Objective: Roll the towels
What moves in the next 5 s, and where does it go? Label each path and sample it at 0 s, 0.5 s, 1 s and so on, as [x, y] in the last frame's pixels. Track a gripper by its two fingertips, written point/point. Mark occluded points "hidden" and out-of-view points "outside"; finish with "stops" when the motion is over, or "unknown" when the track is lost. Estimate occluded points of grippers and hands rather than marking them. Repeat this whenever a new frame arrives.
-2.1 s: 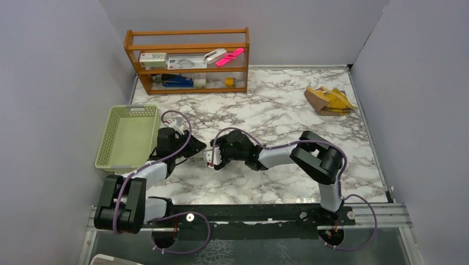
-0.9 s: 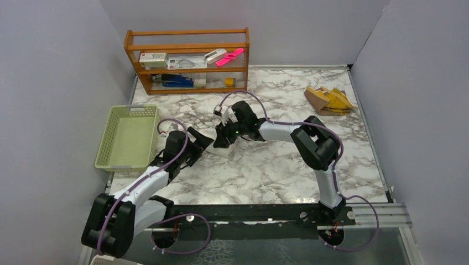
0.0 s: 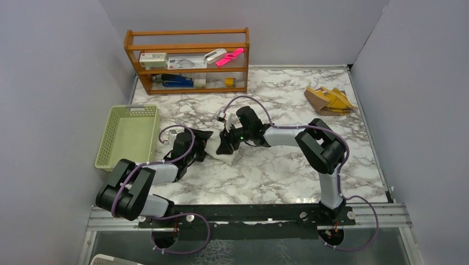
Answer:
white rolled towel: [220, 150] [219, 144] [186, 135] [138, 126] [129, 120] [135, 116] [144, 114] [158, 112] [175, 108] [161, 99] [167, 107]
green plastic basket: [128, 138] [128, 138] [128, 138] [128, 138] [128, 138] [129, 137] [130, 137] [143, 132] [161, 125] stops
robot's left gripper: [209, 147]/[212, 132] [208, 143]/[210, 139] [171, 112]/[173, 108] [123, 121]/[124, 115] [112, 115]/[113, 110] [127, 113]/[129, 108] [129, 110]/[130, 106] [140, 108]/[142, 104] [164, 105]/[166, 101] [144, 92]/[146, 87] [158, 104]/[160, 100]
robot's right gripper: [216, 153]/[219, 147] [215, 157]/[219, 145] [237, 121]/[248, 105] [240, 136]/[249, 120] [242, 140]/[248, 122] [241, 143]/[246, 125] [242, 146]/[246, 128] stops

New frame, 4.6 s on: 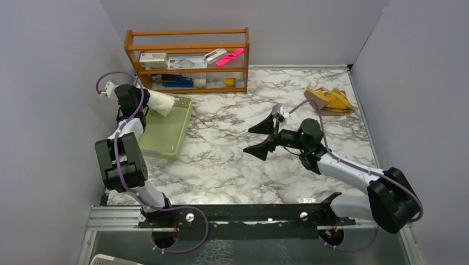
white rolled towel: [160, 102] [170, 109] [175, 111] [175, 110] hidden [169, 107] [169, 108] hidden hidden [173, 109] [172, 109]
brown and yellow bear towel: [330, 101] [330, 101] [330, 101] [330, 101] [330, 101] [328, 101] [326, 103] [262, 105] [238, 123] [263, 150] [263, 150]
robot's left gripper: [143, 94]/[146, 90] [161, 104]/[163, 100] [160, 111]/[168, 97] [152, 111]/[162, 96] [164, 105]/[178, 92] [191, 120]/[207, 112] [199, 123]/[214, 116] [193, 114]/[210, 107] [178, 108]/[195, 101] [209, 139]/[225, 137] [206, 159]/[223, 159]
robot's right gripper: [244, 149]/[248, 130] [244, 149]/[248, 130] [243, 149]/[247, 131] [243, 142]/[250, 125] [259, 90]/[278, 85] [300, 78]/[318, 78] [303, 95]/[306, 95] [267, 76]/[268, 76] [287, 78]/[289, 78] [297, 103]/[317, 108] [304, 114]/[321, 126]

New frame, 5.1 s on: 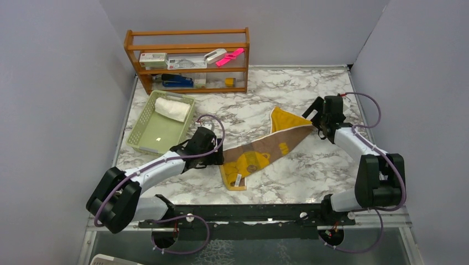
brown and yellow bear towel: [263, 150] [263, 150] [263, 150] [263, 150] [264, 149] [256, 127] [261, 144] [264, 158] [254, 143] [251, 139] [251, 139]
robot's left gripper: [206, 159]/[223, 159] [215, 151]/[228, 151] [218, 150]/[225, 150] [215, 153]/[222, 152] [221, 153]/[221, 153] [205, 114]/[205, 114] [195, 132]/[195, 132] [204, 130]/[205, 130] [197, 103]/[206, 101] [206, 106]/[216, 105] [194, 98]/[203, 96]
robot's right gripper: [306, 113]/[323, 126] [310, 117]/[322, 129] [314, 120]/[323, 131] [314, 121]/[320, 128] [318, 120]/[319, 121] [334, 102]/[334, 103] [352, 115]/[352, 116] [324, 132]/[324, 134] [309, 98]/[321, 114] [298, 93]/[316, 94] [298, 112]/[315, 111]

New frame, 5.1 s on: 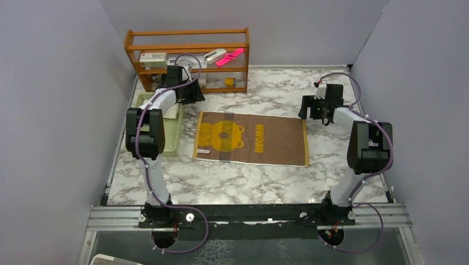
brown and yellow bear towel: [251, 139] [251, 139] [252, 139] [258, 136] [263, 134] [263, 133] [261, 130] [258, 124] [257, 128] [262, 135] [261, 139]
robot's left gripper: [195, 101]/[203, 99] [197, 107]/[205, 105] [199, 107]/[207, 106] [199, 108]/[206, 106] [204, 109]/[211, 108] [213, 108]/[218, 108] [212, 107]/[212, 107] [204, 97]/[204, 97] [206, 108]/[206, 108] [205, 119]/[205, 119] [204, 133]/[204, 133]
robot's right gripper: [299, 114]/[314, 114] [300, 120]/[310, 120] [302, 120]/[310, 120] [308, 118]/[310, 118] [312, 114]/[313, 114] [309, 112]/[310, 112] [310, 111]/[311, 111] [311, 99]/[312, 99] [311, 116]/[312, 117] [320, 116]/[321, 116] [322, 127]/[323, 128]

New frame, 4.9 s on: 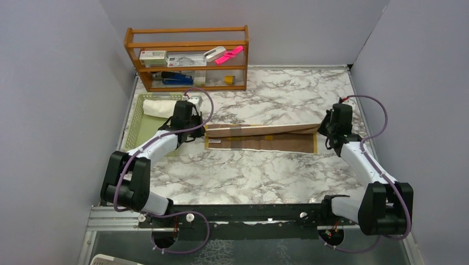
brown and yellow bear towel: [262, 138] [261, 139] [260, 140] [260, 140] [254, 138] [246, 136] [238, 135] [236, 134] [236, 134] [241, 133] [245, 133]
robot's left gripper: [204, 130]/[204, 130] [200, 136]/[207, 136] [198, 131]/[208, 130] [202, 143]/[209, 142] [209, 140]/[209, 140] [199, 132]/[199, 132] [182, 120]/[182, 120] [187, 119]/[187, 119] [187, 119]/[187, 119] [186, 120]/[186, 120] [186, 119]/[195, 119]
robot's right gripper: [322, 125]/[323, 125] [319, 129]/[332, 137] [309, 124]/[324, 131] [303, 125]/[318, 129] [303, 125]/[318, 129] [303, 125]/[318, 129] [302, 125]/[317, 129] [300, 125]/[316, 129] [272, 132]/[283, 131] [272, 140]/[283, 141] [294, 133]/[308, 138]

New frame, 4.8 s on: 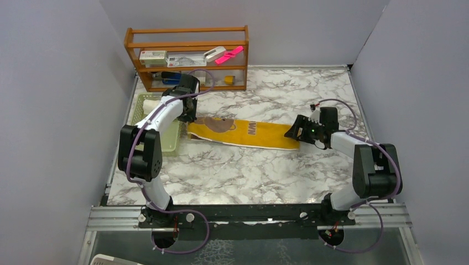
brown and yellow bear towel: [244, 133] [245, 133] [247, 133] [256, 134] [267, 134] [267, 133] [267, 133] [256, 129] [237, 125] [243, 126] [250, 129]
robot's left gripper: [187, 121]/[190, 122] [191, 121]/[199, 121] [192, 123]/[199, 123] [193, 126]/[200, 126] [207, 136]/[212, 134] [212, 138]/[217, 136] [216, 135]/[218, 135] [208, 130]/[208, 130] [184, 116]/[185, 116] [212, 107]/[212, 107] [249, 108]/[249, 108]
robot's right gripper: [286, 135]/[297, 138] [300, 131]/[314, 137] [282, 127]/[295, 128] [293, 132]/[305, 138] [301, 132]/[313, 139] stops

